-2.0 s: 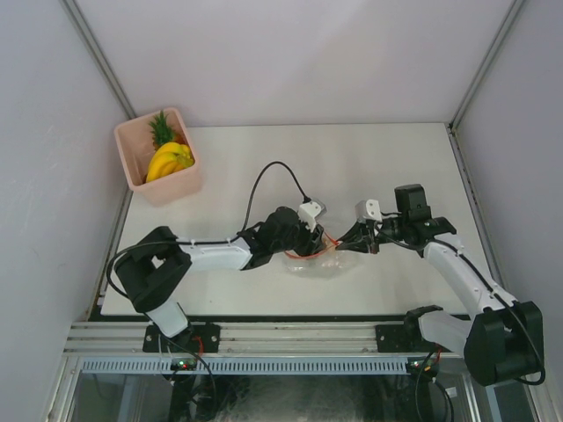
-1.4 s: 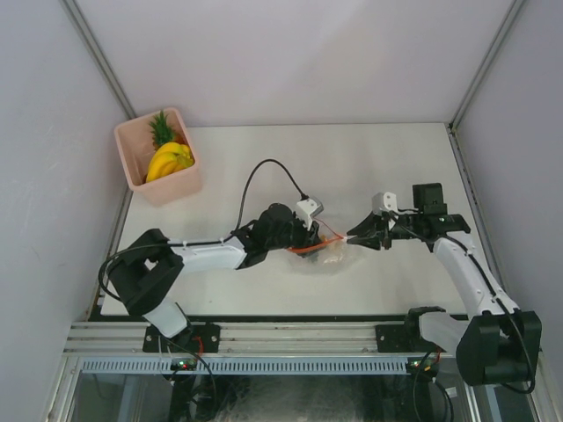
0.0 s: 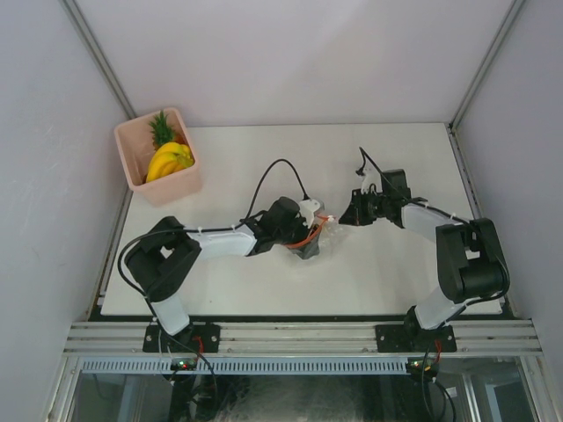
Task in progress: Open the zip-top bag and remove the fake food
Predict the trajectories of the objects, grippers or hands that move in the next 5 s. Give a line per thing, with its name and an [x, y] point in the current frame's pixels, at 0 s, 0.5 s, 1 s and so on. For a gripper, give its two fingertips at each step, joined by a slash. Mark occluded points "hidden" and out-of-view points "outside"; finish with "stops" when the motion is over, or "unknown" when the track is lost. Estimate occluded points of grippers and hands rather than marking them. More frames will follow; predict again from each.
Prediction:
clear zip-top bag with orange seal: [315, 236] [307, 230] [302, 226] [301, 225] [300, 223] [301, 225] [305, 236] [310, 246] [316, 252] [324, 257] [329, 261]
orange fake food piece: hidden hidden hidden hidden hidden hidden hidden [315, 241] [319, 247] [328, 250] [334, 255]
robot's left gripper: [306, 241]/[318, 251] [303, 226]/[316, 234] [292, 230]/[304, 237] [294, 224]/[303, 229] [293, 225]/[301, 229] [295, 229]/[303, 233] [297, 235]/[305, 240] [307, 241]/[315, 247] [313, 247]/[319, 259] [322, 241]/[327, 259] [326, 253]/[329, 264]
robot's right gripper: [339, 221]/[340, 221] [330, 233]/[331, 233] [328, 236]/[332, 235] [332, 222]/[338, 210] [330, 192]/[343, 184] [300, 199]/[304, 198] [315, 225]/[318, 225] [326, 229]/[328, 229] [334, 223]/[336, 223] [346, 230]/[348, 229] [338, 245]/[338, 245]

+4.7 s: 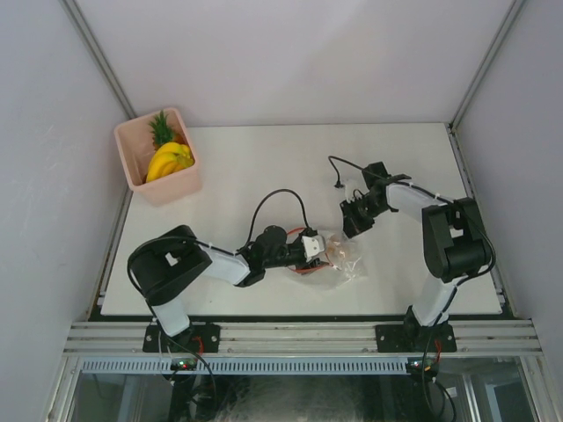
clear zip-top bag with orange seal: [328, 259] [330, 263] [333, 266] [335, 270] [327, 271] [317, 267] [309, 263] [307, 261] stops
robot's left gripper: [324, 245]/[329, 262] [330, 256]/[332, 264] [337, 251]/[341, 269] [342, 250]/[347, 271] [339, 251]/[343, 261] [317, 246]/[322, 256] [320, 240]/[325, 250] [318, 237]/[323, 247] [312, 237]/[318, 247] [310, 246]/[316, 255] [317, 247]/[322, 257]
robot's right gripper: [343, 239]/[344, 239] [335, 246]/[336, 245] [332, 250]/[332, 249] [332, 249]/[332, 249] [335, 245]/[335, 245] [352, 220]/[358, 212] [343, 247]/[342, 231] [336, 245]/[336, 245] [344, 232]/[344, 231] [339, 241]/[340, 236] [344, 272]/[338, 240]

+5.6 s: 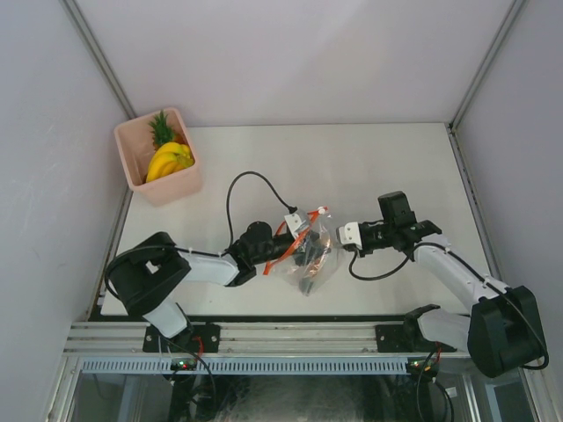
orange fake food piece: [313, 268] [312, 271] [311, 268] [318, 264] [324, 260] stops
small red fake food piece: [305, 286] [303, 286] [302, 282] [311, 276] [317, 274] [319, 275] stops
robot's left gripper: [325, 239]/[330, 248] [327, 240]/[333, 249] [320, 230]/[324, 237] [300, 227]/[305, 233] [267, 219]/[275, 224] [228, 196]/[236, 196] [187, 153]/[194, 147] [155, 156]/[163, 148] [143, 159]/[152, 152] [130, 166]/[151, 147] [162, 165]/[175, 153]
robot's right gripper: [334, 247]/[334, 246] [331, 250]/[331, 249] [332, 247]/[332, 246] [342, 238]/[342, 237] [345, 235]/[345, 234] stops

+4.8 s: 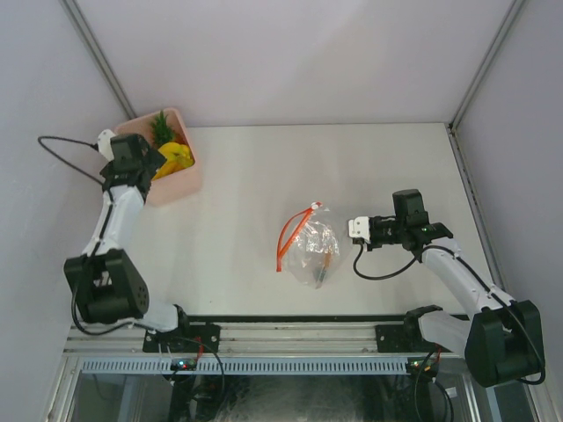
robot's left gripper: [136, 181]/[156, 160] [226, 177]/[227, 177] [275, 231]/[275, 231] [299, 253]/[299, 253] [322, 254]/[324, 255] [330, 258]/[332, 259] [331, 263]/[334, 265] [313, 258]/[318, 261] [320, 253]/[327, 258] [312, 254]/[326, 261] [318, 258]/[333, 264]

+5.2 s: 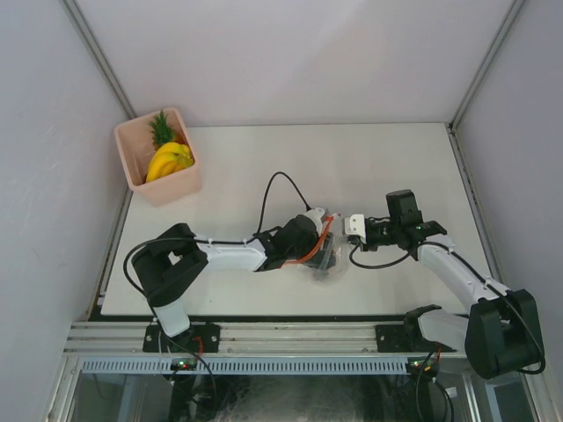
robot's left gripper: [319, 257]/[334, 262] [319, 254]/[326, 256] [311, 251]/[316, 252] [306, 251]/[312, 253] [316, 256]/[321, 260] [323, 256]/[325, 258] [323, 261]/[328, 263] [316, 259]/[327, 264] [313, 257]/[326, 263] [320, 252]/[326, 255] [313, 252]/[314, 252]

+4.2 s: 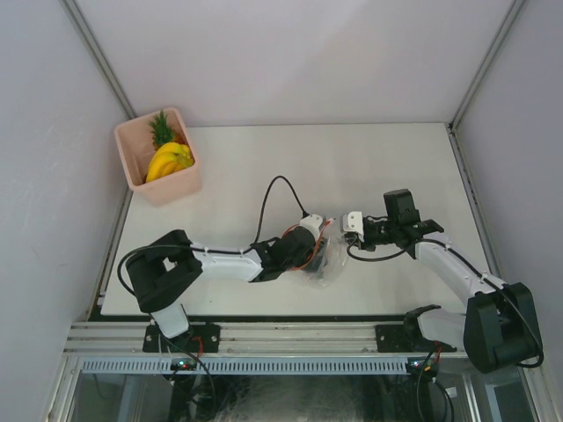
clear zip-top bag with orange seal: [318, 251] [316, 250] [314, 249] [314, 247] [314, 244] [312, 244] [304, 244] [302, 245] [300, 246] [301, 248] [298, 244]
orange fake food piece: hidden hidden [323, 251] [323, 249] [319, 248] [315, 248] [308, 243] [298, 239] [286, 230] [276, 225] [270, 219]
small red fake food piece: [316, 274] [315, 274] [315, 274] [314, 273] [310, 270] [308, 273] [313, 275] [309, 277] [306, 280] stops
robot's left gripper: [314, 256]/[326, 261] [317, 253]/[320, 254] [314, 253]/[317, 254] [317, 252]/[323, 255] [320, 249]/[320, 249] [313, 250]/[313, 250] [305, 246]/[305, 246] [296, 242]/[296, 242] [283, 238]/[283, 238] [275, 229]/[275, 229] [270, 225]/[270, 225]

